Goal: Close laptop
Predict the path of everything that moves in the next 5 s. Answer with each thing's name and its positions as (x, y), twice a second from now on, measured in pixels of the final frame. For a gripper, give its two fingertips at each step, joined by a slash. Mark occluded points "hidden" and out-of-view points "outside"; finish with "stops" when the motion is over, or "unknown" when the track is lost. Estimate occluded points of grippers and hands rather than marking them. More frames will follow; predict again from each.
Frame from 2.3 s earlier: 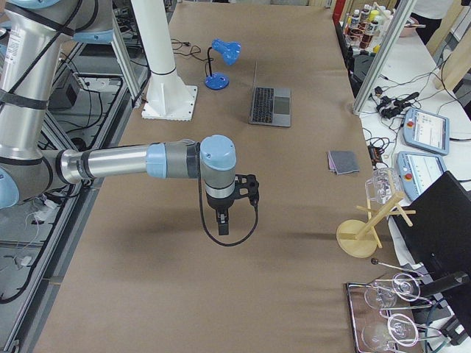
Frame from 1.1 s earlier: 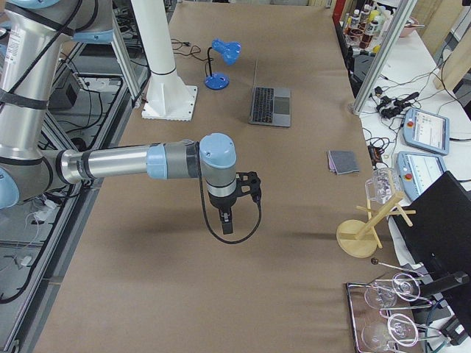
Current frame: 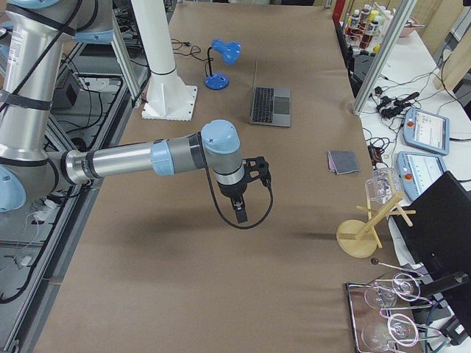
left gripper: (243, 222)/(242, 220) (243, 218)/(242, 216) (242, 199)/(242, 197) (241, 170)/(241, 167) (237, 144)/(238, 142) (235, 127)/(236, 126) (233, 114)/(234, 112) (231, 100)/(233, 98) (232, 92)/(233, 91) (234, 88)/(236, 87) (239, 88)/(241, 88)
right gripper: outside outside outside outside (272, 13)/(274, 12) (267, 20)/(269, 19) (261, 29)/(262, 28) (254, 38)/(256, 37) (250, 44)/(252, 44) (247, 50)/(249, 49) (247, 54)/(248, 53)

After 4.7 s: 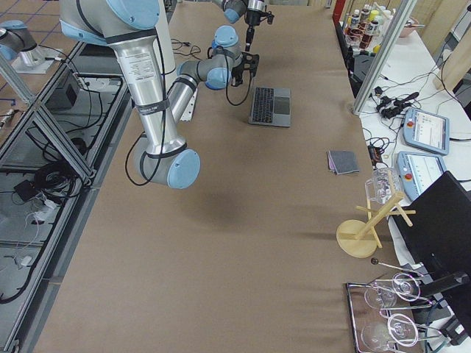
left gripper: (235, 86)/(237, 85) (241, 89)/(244, 89) (247, 91)/(249, 90) (253, 93)/(255, 92) (258, 95)/(261, 94) (263, 99)/(266, 98) (268, 102)/(270, 102) (272, 107)/(274, 106) (279, 114)/(281, 113) (283, 115)/(286, 114) (288, 116)/(291, 115)
right gripper: (247, 51)/(248, 51) (247, 55)/(249, 54) (252, 55)/(253, 54) (257, 56)/(258, 55) (262, 57)/(263, 56) (268, 61)/(270, 60) (275, 65)/(276, 64) (282, 74)/(284, 74) (287, 81)/(289, 81) (289, 78)/(290, 77) (290, 74)/(291, 73)

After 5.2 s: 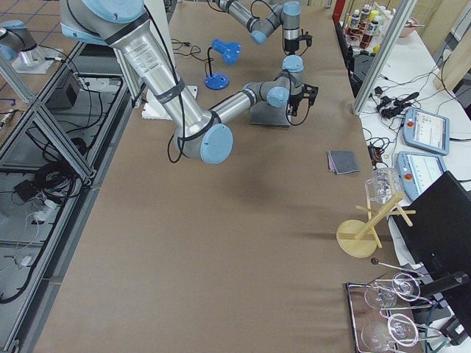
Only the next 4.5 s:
left gripper: (291, 116)/(293, 115) (295, 153)/(296, 151) (300, 190)/(300, 187) (283, 232)/(283, 230) (265, 254)/(265, 252) (249, 262)/(249, 260) (235, 268)/(235, 266) (237, 250)/(238, 248) stops
right gripper: (291, 72)/(292, 71) (286, 50)/(287, 49) (280, 29)/(281, 27) outside outside outside outside outside outside outside

